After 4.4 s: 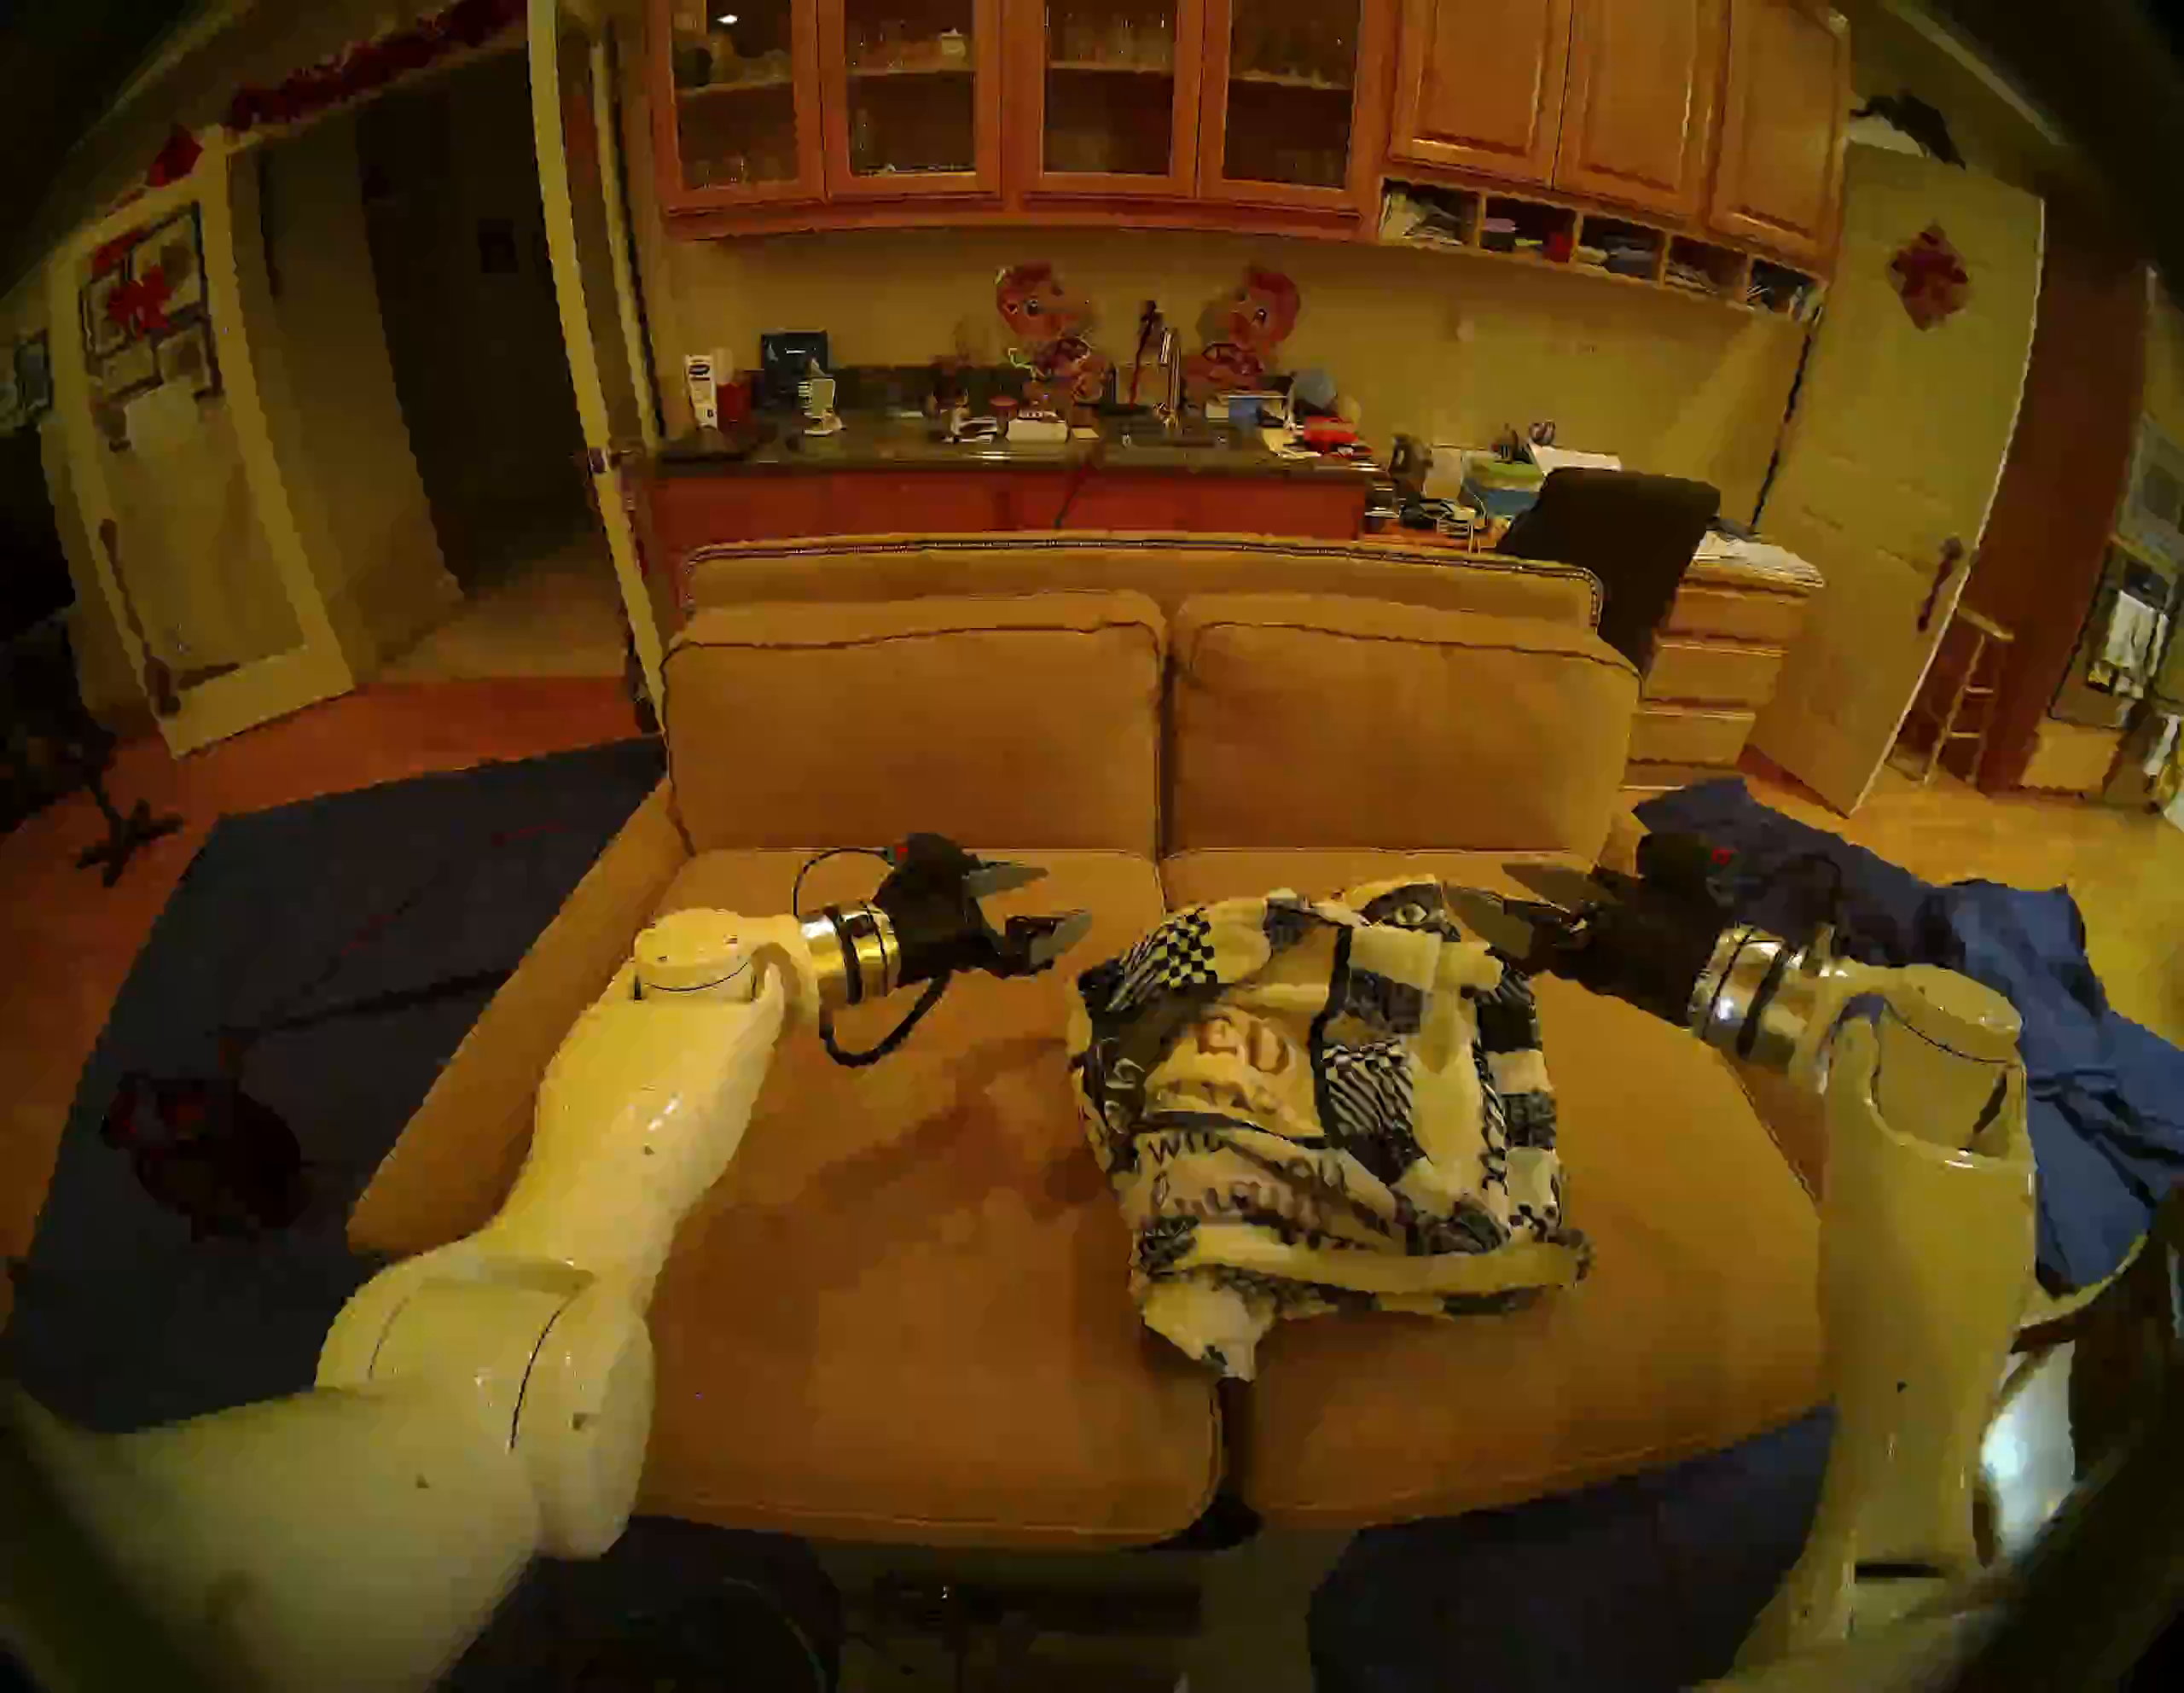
robot's left gripper: (1010, 881)/(1057, 921) (1036, 904)/(1078, 949) (1023, 927)/(1050, 987) (1038, 929)/(1062, 998) (1041, 922)/(1067, 987) (1015, 922)/(1039, 985) (1032, 932)/(1055, 1000) (1049, 936)/(1070, 1004) (1060, 958)/(1061, 961) (1032, 892)/(1034, 895) (1049, 817)/(1050, 819)

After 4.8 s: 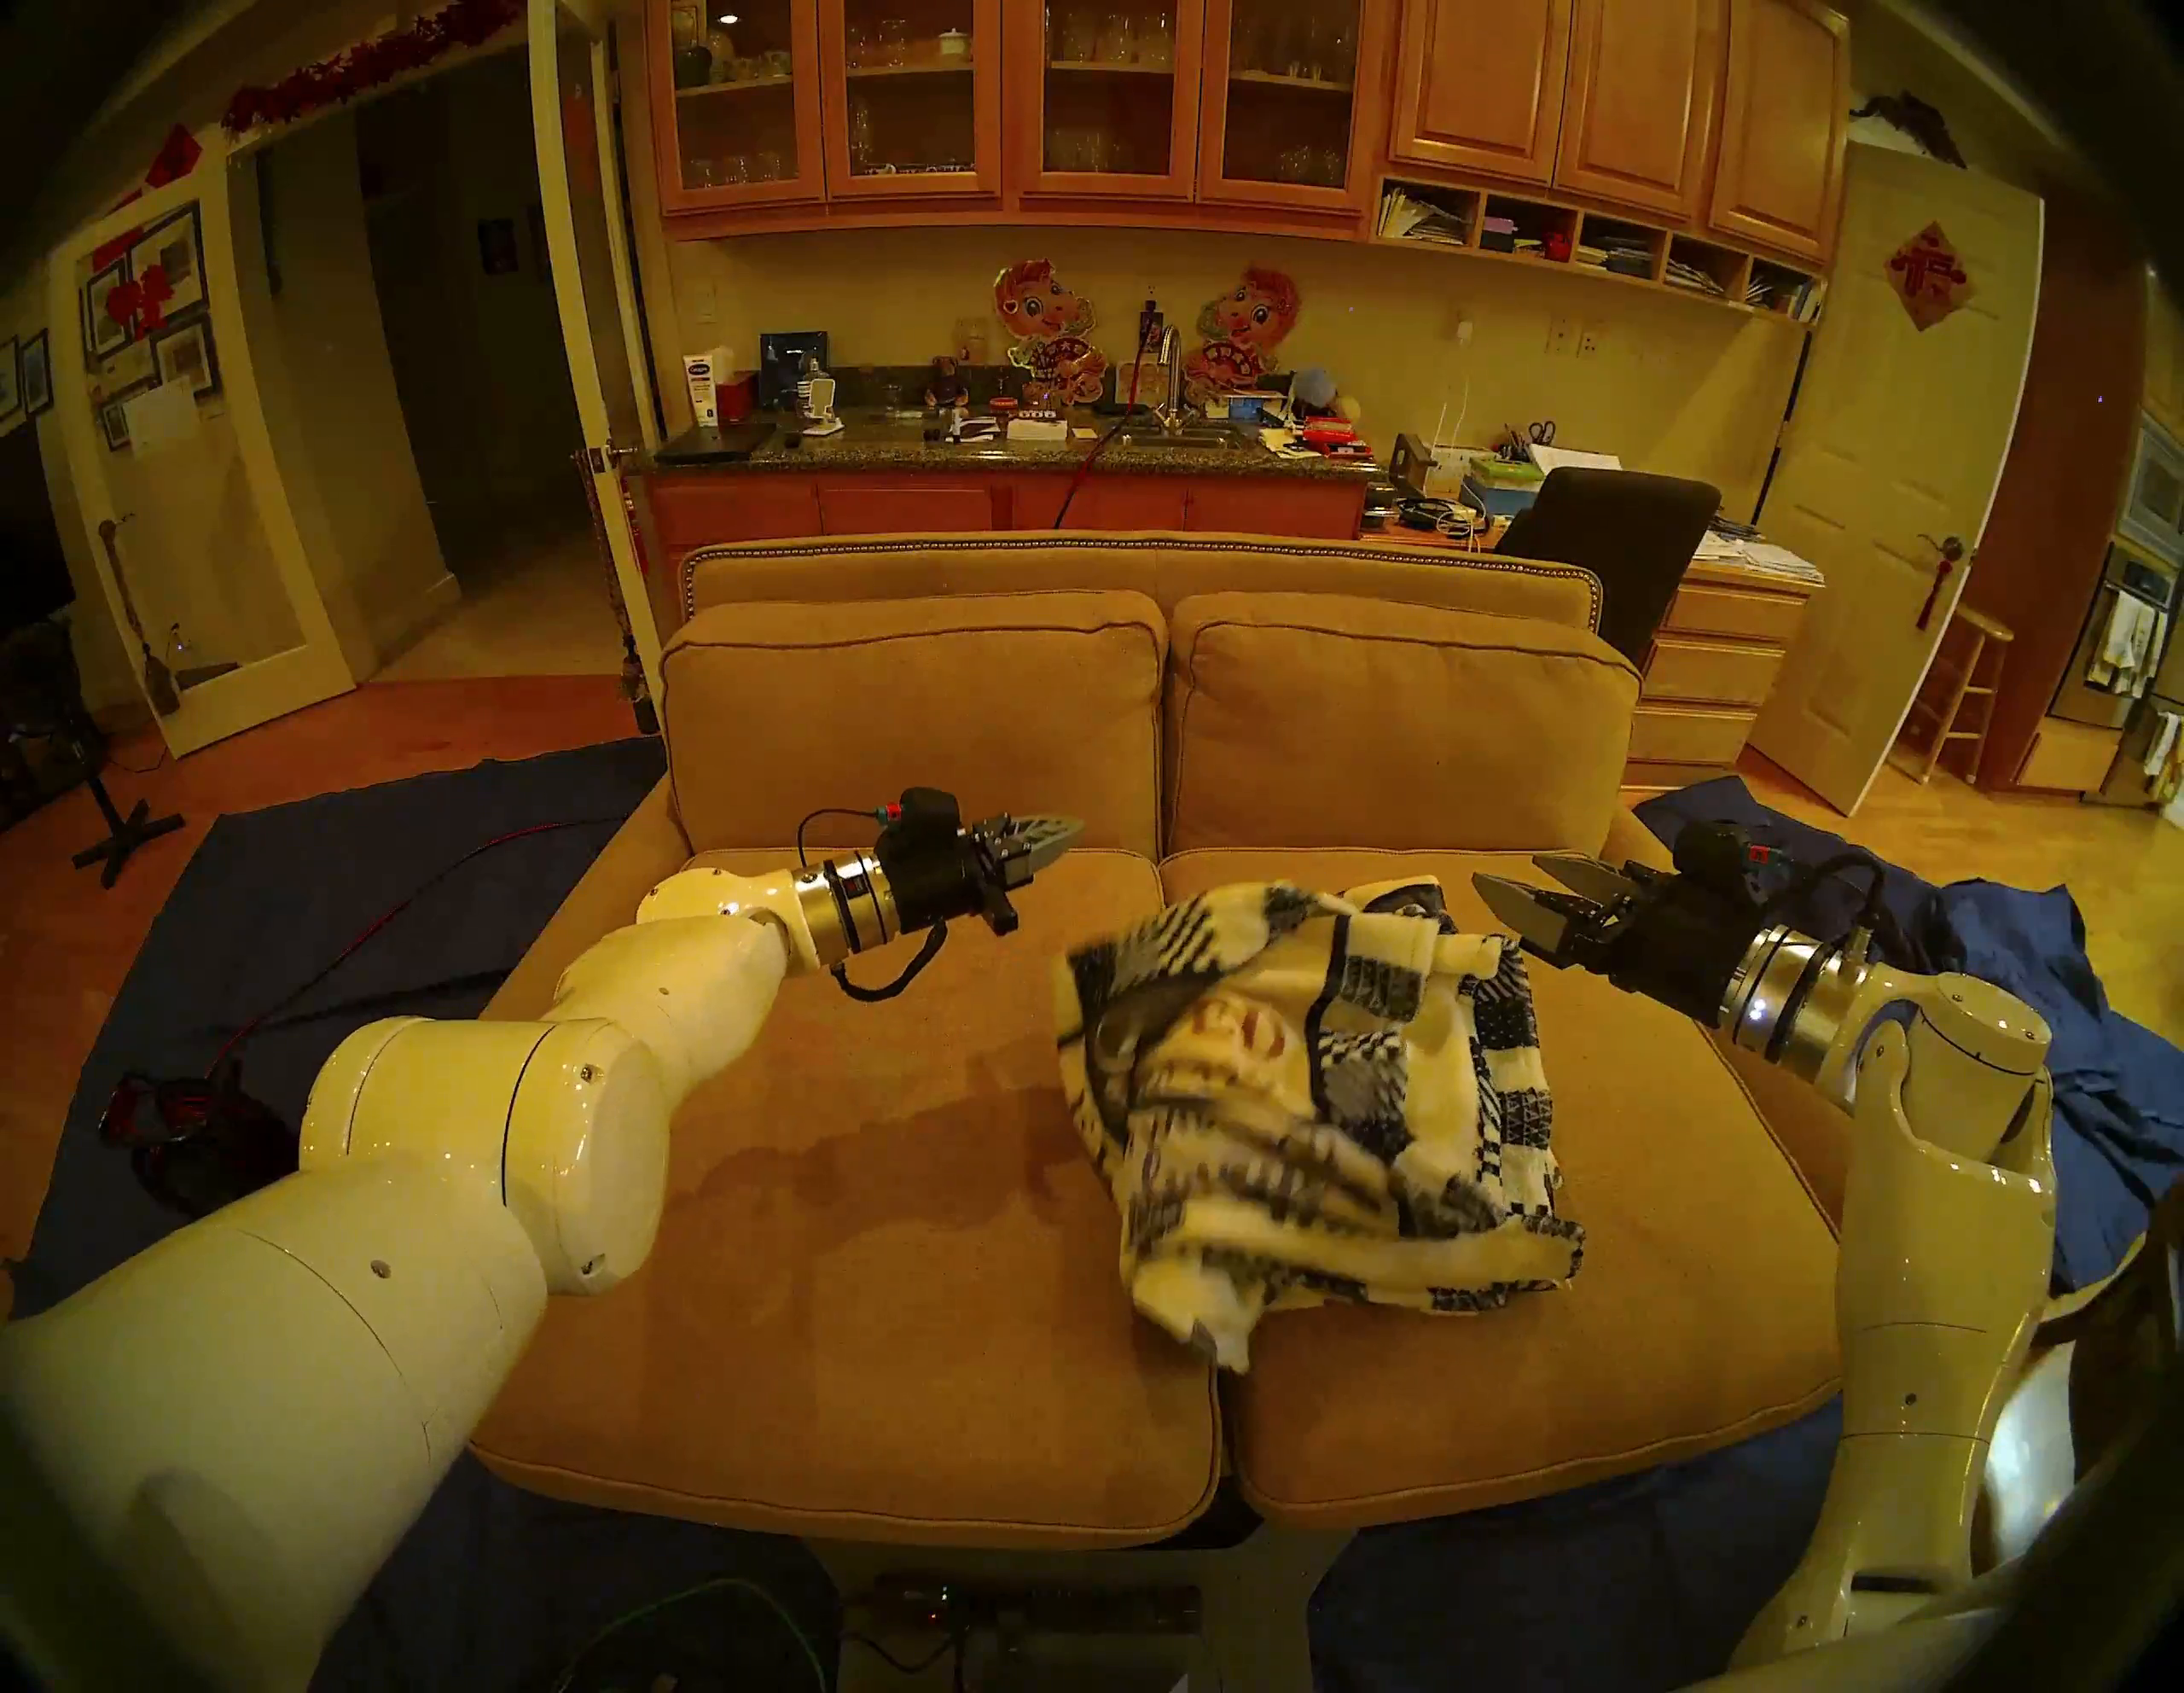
robot's left gripper: (1040, 823)/(1041, 826) (1048, 853)/(1066, 890) (1061, 929)/(1082, 1002) (1071, 990)/(1072, 992) (1068, 913)/(1069, 916) (1094, 900)/(1095, 903) (1116, 916)/(1116, 919) (1049, 975)/(1053, 1005) (1005, 996)/(1032, 1048) (997, 993)/(1032, 1032) (1021, 1013)/(1055, 1047)
robot's right gripper: (1582, 883)/(1529, 902) (1575, 890)/(1523, 913) (1568, 898)/(1516, 921) (1569, 896)/(1518, 918) (1575, 893)/(1522, 914) (1537, 917)/(1492, 943) (1439, 982)/(1398, 1017) (1428, 1010)/(1386, 1048) (1449, 981)/(1407, 1019) (1462, 973)/(1420, 1008) (1471, 966)/(1428, 1001)

